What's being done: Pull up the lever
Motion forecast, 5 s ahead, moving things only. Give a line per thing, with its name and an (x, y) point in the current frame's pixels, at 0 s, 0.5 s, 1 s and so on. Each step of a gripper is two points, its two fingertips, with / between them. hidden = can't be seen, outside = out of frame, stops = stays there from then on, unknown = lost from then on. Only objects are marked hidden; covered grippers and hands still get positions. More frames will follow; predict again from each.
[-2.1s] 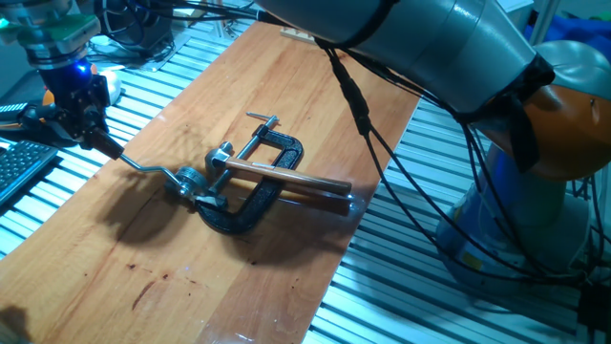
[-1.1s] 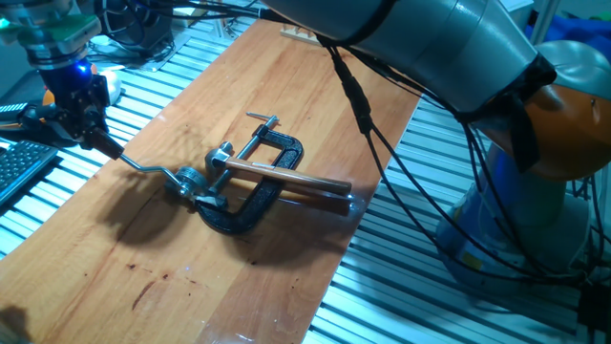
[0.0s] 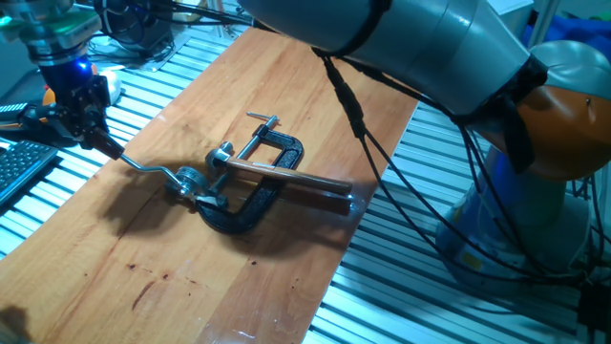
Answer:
metal lever with wooden handle: (162, 171) (165, 170) (167, 169) (170, 168) (172, 167) (174, 167) (178, 167) (183, 168) stops
black C-clamp: (254, 182) (256, 182) (257, 182) (259, 182) (260, 182) (261, 182) (263, 181) (267, 180) stops
hammer with wooden handle: (270, 172) (272, 172) (274, 171) (276, 171) (278, 170) (279, 170) (282, 169) (286, 168) stops
gripper: (84, 145)/(98, 132) (84, 144)/(98, 132) (90, 140)/(105, 127) (95, 139)/(110, 125) (100, 136)/(114, 123) (104, 136)/(118, 122) (110, 136)/(123, 122) (117, 138)/(130, 124) stops

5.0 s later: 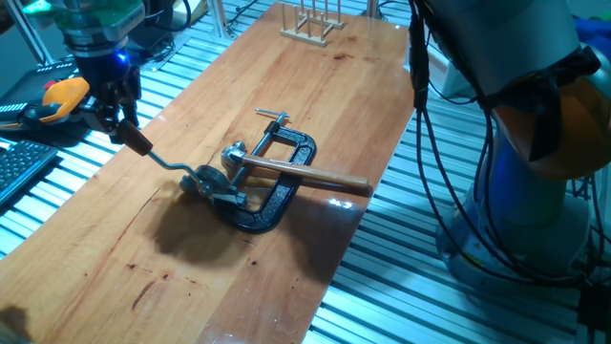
gripper: (117, 138)/(130, 124) (117, 138)/(130, 124) (116, 138)/(129, 125) (115, 138)/(128, 125) (115, 138)/(128, 125) (115, 138)/(128, 125) (115, 138)/(128, 125) (116, 134)/(129, 121) (124, 133)/(137, 120) (138, 132)/(150, 119) (135, 133)/(148, 119)

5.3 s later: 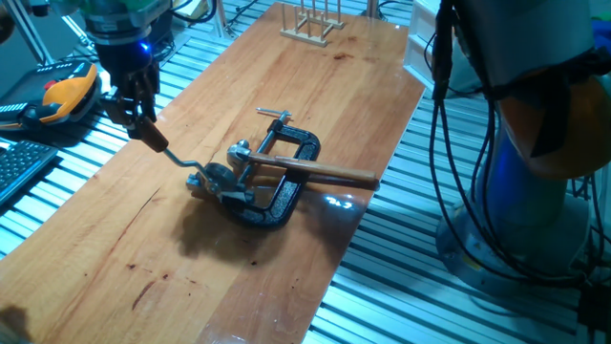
metal lever with wooden handle: (197, 164) (202, 165) (204, 165) (205, 165) (216, 162) (215, 161) (205, 159) (192, 157) (182, 156) stops
black C-clamp: (274, 175) (277, 173) (278, 173) (278, 173) (285, 168) (284, 168) (277, 169) (267, 171) (261, 172) stops
hammer with wooden handle: (294, 164) (297, 162) (299, 162) (299, 162) (306, 156) (305, 155) (297, 156) (287, 157) (280, 158) stops
gripper: (136, 133)/(148, 120) (141, 134)/(153, 120) (147, 135)/(158, 122) (149, 134)/(160, 120) (161, 133)/(170, 118) (162, 132)/(170, 117) (150, 128)/(159, 113) (133, 124)/(142, 109) (119, 120)/(129, 105) (117, 122)/(127, 108) (118, 125)/(128, 110)

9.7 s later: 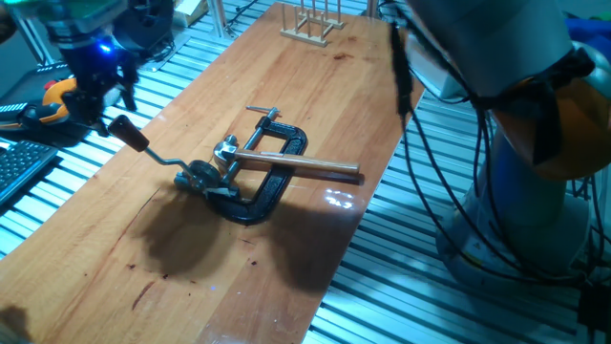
gripper: (105, 132)/(130, 110) (96, 133)/(114, 115) (104, 132)/(110, 126) (111, 128)/(111, 128) (113, 127)/(113, 127) (113, 127)/(113, 127) (111, 128)/(111, 128) (115, 126)/(115, 126) (127, 128)/(127, 128) stops

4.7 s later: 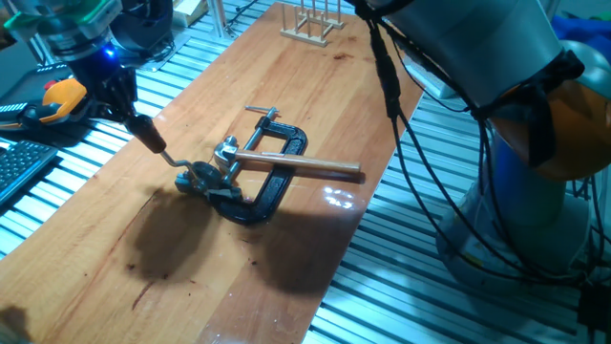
gripper: (134, 127)/(134, 127) (130, 130)/(130, 130) (130, 130)/(130, 130) (154, 132)/(154, 132) (164, 134)/(164, 134) (160, 127)/(160, 127) (144, 93)/(144, 93) (138, 95)/(146, 86) (140, 85)/(143, 81) (143, 81)/(143, 81) (144, 80)/(144, 80)

